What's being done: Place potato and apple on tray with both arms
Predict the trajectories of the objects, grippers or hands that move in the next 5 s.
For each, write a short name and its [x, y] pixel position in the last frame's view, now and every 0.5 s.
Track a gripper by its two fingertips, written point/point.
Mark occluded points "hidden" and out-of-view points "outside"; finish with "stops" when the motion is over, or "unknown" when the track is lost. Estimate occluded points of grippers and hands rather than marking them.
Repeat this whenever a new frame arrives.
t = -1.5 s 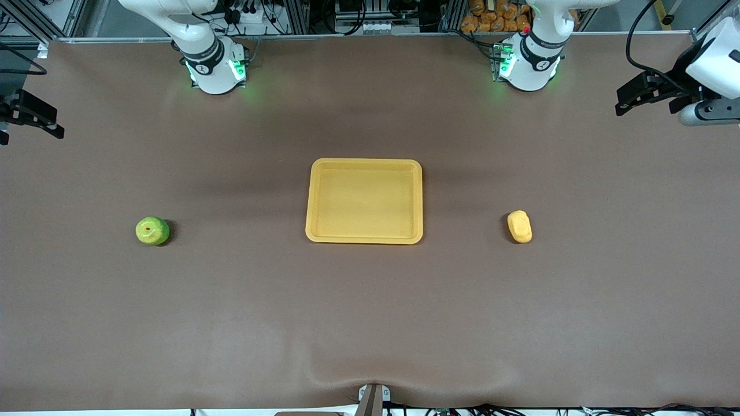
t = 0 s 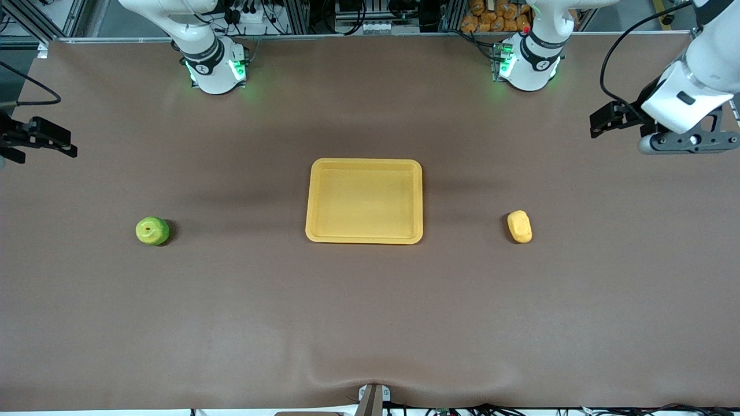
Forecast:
yellow potato: [520, 226] [520, 226] [520, 226] [520, 226] [520, 226] [520, 226] [520, 226] [520, 227] [514, 228] [481, 216] [453, 208]
robot's left gripper: [600, 136]/[648, 134] [583, 165]/[626, 161] [563, 187]/[602, 185] [543, 208]/[579, 205] [528, 225]/[560, 222] [518, 230]/[548, 225] [515, 235]/[542, 231] [519, 236]/[535, 233] [514, 240]/[530, 238] [474, 222]/[492, 221] [438, 207]/[457, 208]
robot's right gripper: [27, 159]/[75, 153] [42, 175]/[87, 170] [57, 192]/[100, 187] [69, 204]/[109, 198] [84, 217]/[122, 212] [105, 232]/[140, 228] [116, 231]/[149, 228] [118, 230]/[150, 231] [126, 228]/[157, 230] [136, 228]/[165, 229] [141, 229]/[166, 230]

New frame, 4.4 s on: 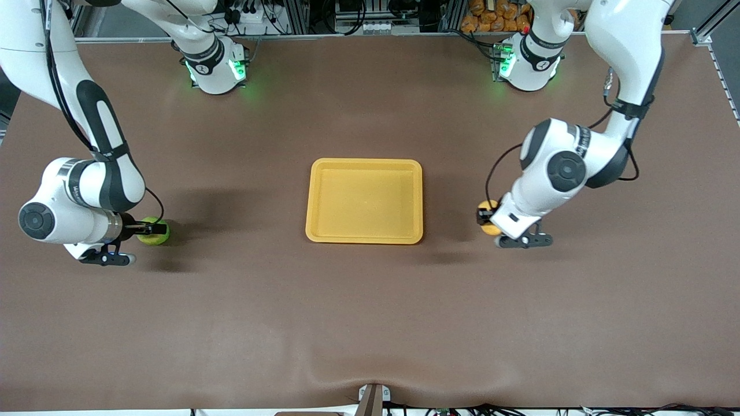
green apple: [153, 231] [153, 231] [150, 229] [143, 230] [146, 227] [156, 225] [180, 222] [218, 217] [252, 210] [274, 206] hidden
yellow potato: [490, 218] [453, 208] hidden hidden hidden hidden hidden [406, 203] stops
robot's left gripper: [485, 227]/[503, 226] [445, 210]/[464, 210] [416, 202]/[435, 203] [397, 204]/[414, 204] [399, 209]/[416, 209] [390, 213]/[421, 212] [417, 227]/[453, 221] [496, 212]/[539, 203] [575, 174]/[626, 172] [604, 143]/[660, 142] [623, 131]/[680, 129]
robot's right gripper: [133, 228]/[163, 229] [140, 229]/[167, 230] [137, 226]/[163, 228] [130, 228]/[158, 228] [129, 225]/[158, 224] [140, 223]/[169, 222] [165, 221]/[194, 221] [206, 213]/[235, 215] [241, 206]/[270, 210] [269, 199]/[298, 204] [296, 194]/[323, 200]

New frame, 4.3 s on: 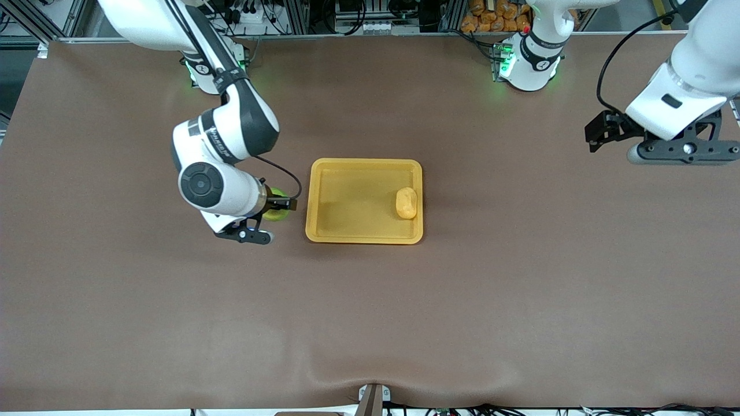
green apple: [274, 206] hidden hidden hidden hidden hidden hidden [328, 199] stops
robot's left gripper: [600, 150]/[655, 150] [617, 134]/[674, 132] [625, 124]/[680, 123] [619, 121]/[673, 121] stops
robot's right gripper: [260, 200]/[288, 205] [288, 196]/[316, 201] [306, 191]/[332, 197] [314, 193]/[339, 200] [317, 193]/[342, 200] [316, 192]/[344, 201] [311, 189]/[340, 199] [283, 196]/[315, 208] [233, 211]/[267, 226] [162, 217]/[200, 231] [88, 199]/[131, 206]

